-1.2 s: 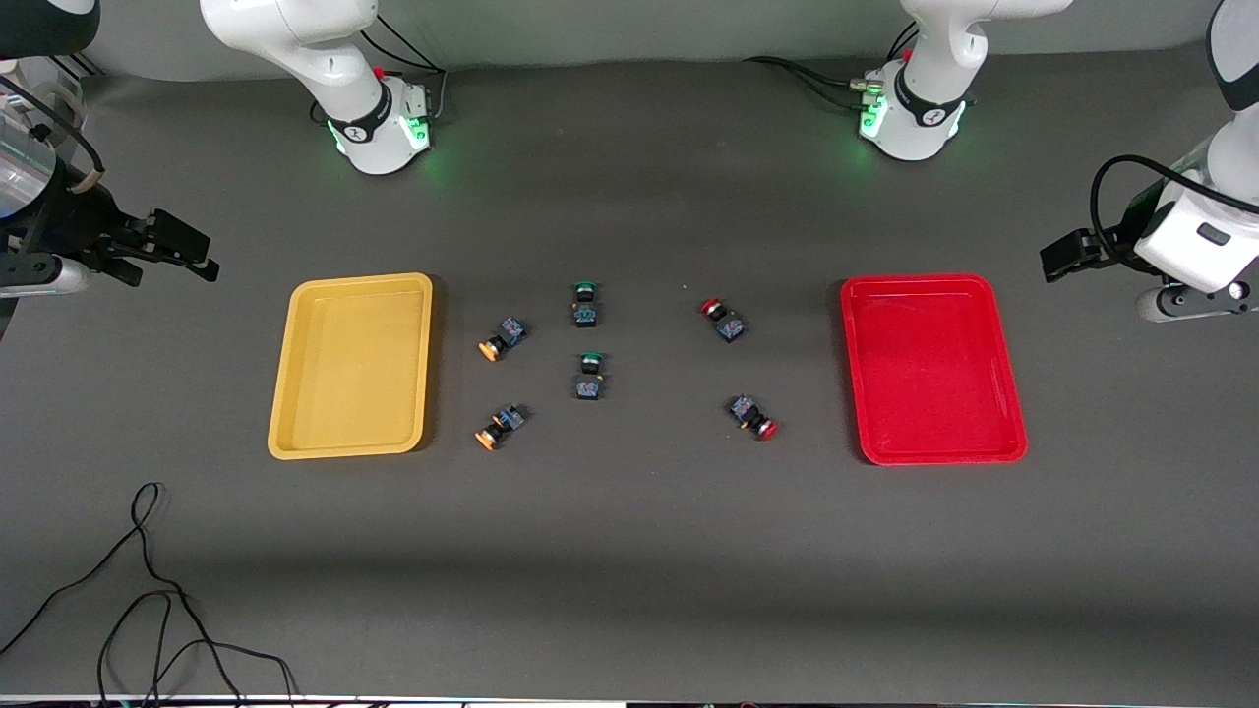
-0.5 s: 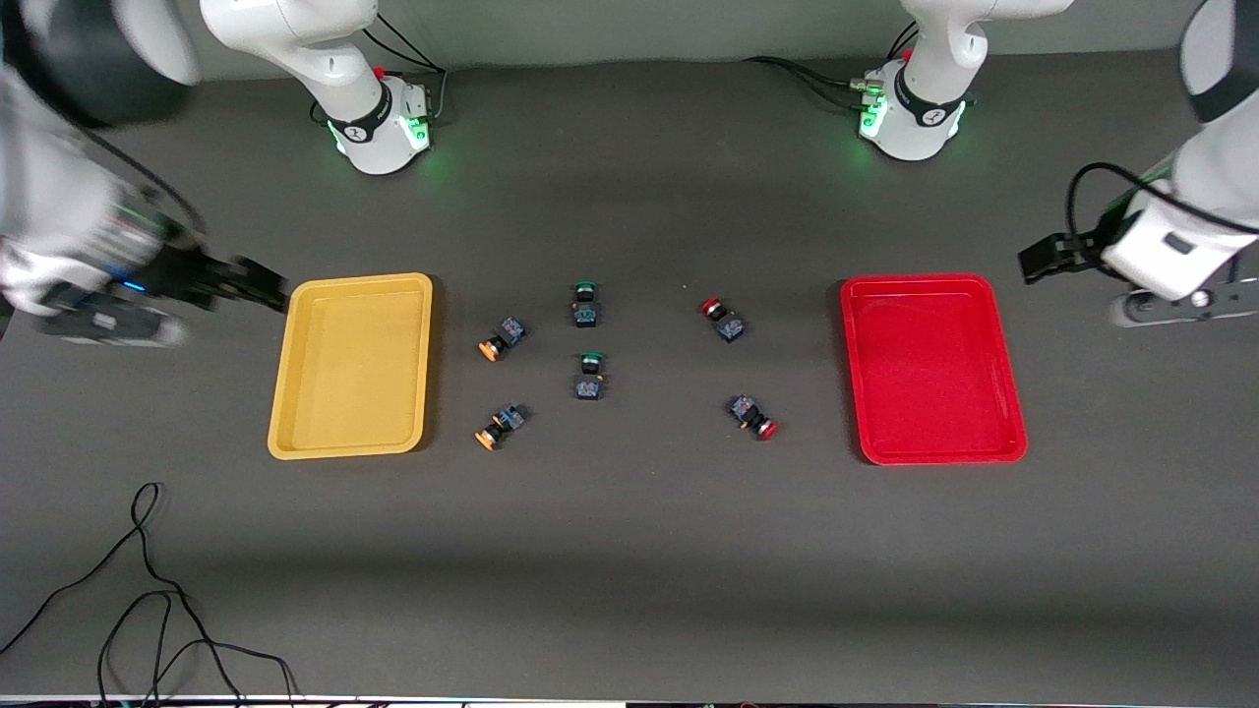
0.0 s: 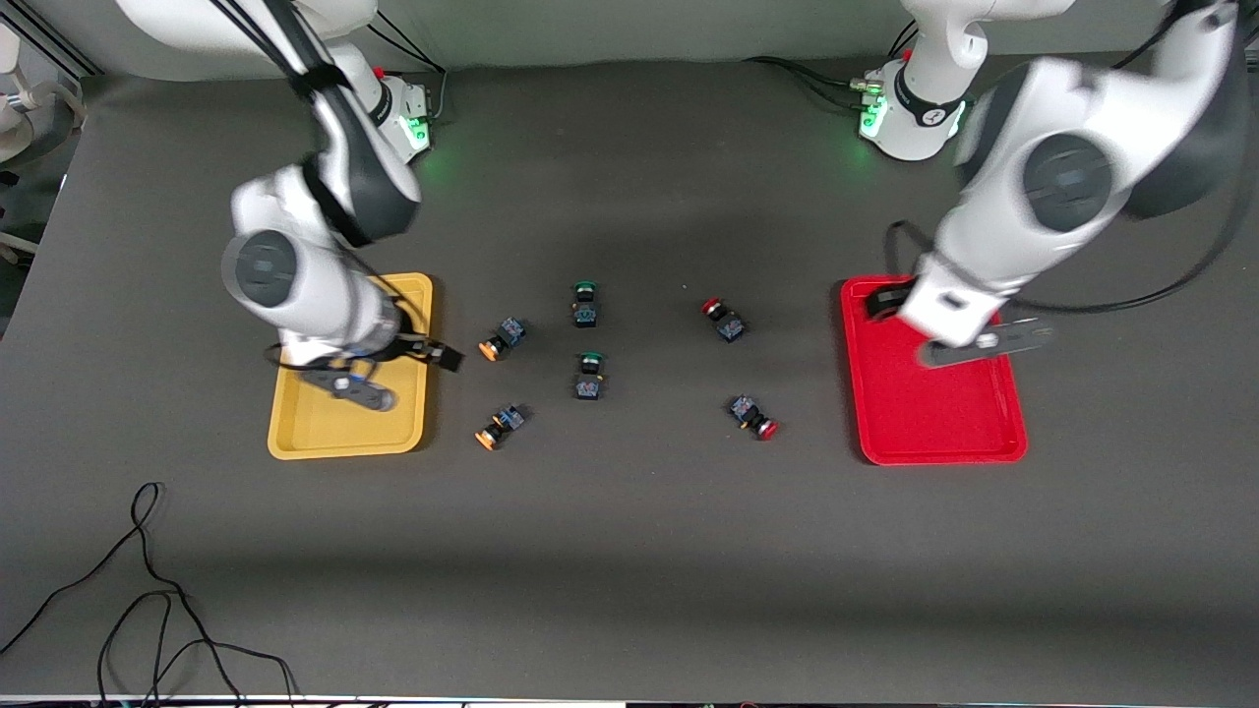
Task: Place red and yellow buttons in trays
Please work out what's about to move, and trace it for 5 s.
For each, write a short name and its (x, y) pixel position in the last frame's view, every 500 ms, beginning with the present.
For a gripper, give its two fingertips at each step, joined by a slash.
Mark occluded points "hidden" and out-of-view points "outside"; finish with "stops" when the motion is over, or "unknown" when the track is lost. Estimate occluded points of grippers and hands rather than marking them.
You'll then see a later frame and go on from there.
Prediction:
yellow-capped button: (502, 338) (502, 338) (501, 338) (438, 330) (376, 322) (317, 315) (333, 321) (348, 328) (354, 330) hidden hidden
red-capped button: (722, 319) (722, 319) (723, 319) (786, 314) (849, 309) (909, 306) (914, 322) (919, 338) (921, 344) hidden hidden
robot's left gripper: (882, 316)/(950, 300) (749, 344)/(802, 324) (718, 336)/(761, 315) (721, 334)/(746, 320) (740, 341)/(760, 328) (913, 326)/(942, 314) (974, 308)/(1003, 301) (924, 362)/(946, 356) (907, 350)/(955, 337) (785, 379)/(843, 358) (725, 427)/(772, 407)
robot's right gripper: (401, 344)/(453, 364) (465, 333)/(504, 359) (490, 330)/(525, 357) (496, 342)/(513, 355) (378, 342)/(398, 354) (309, 320)/(329, 329) (335, 323)/(353, 333) (339, 325)/(366, 340) (335, 359)/(375, 379) (433, 391)/(472, 421) (479, 410)/(511, 444)

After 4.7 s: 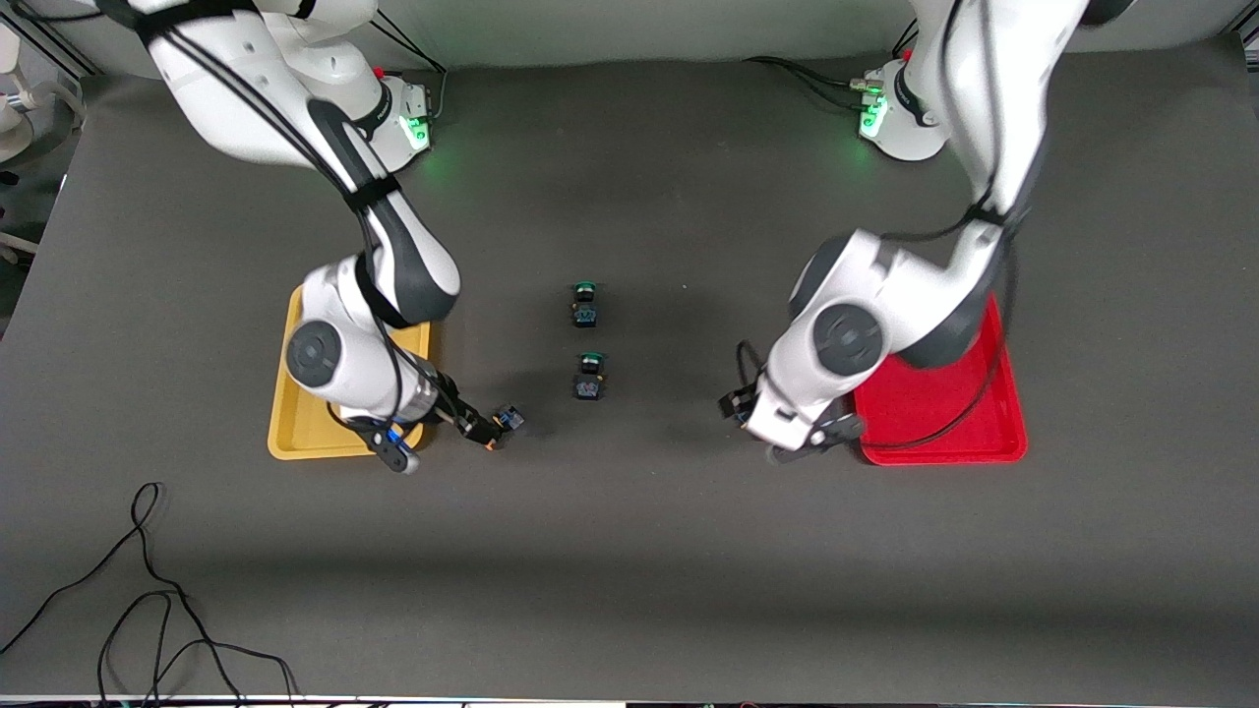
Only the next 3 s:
yellow-capped button: (500, 427) (500, 427) (499, 426) (431, 409) (366, 391) stops
robot's left gripper: (739, 408)/(793, 388) (726, 427)/(771, 406) (737, 421)/(760, 410) (781, 407)/(805, 396) (946, 351)/(977, 343) (928, 379)/(954, 373) (904, 398)/(930, 392)
robot's right gripper: (456, 399)/(493, 431) (486, 412)/(516, 444) (499, 425)/(510, 436) (389, 409)/(402, 419) (364, 391)/(377, 399) (349, 387)/(382, 407) (247, 361)/(300, 376)

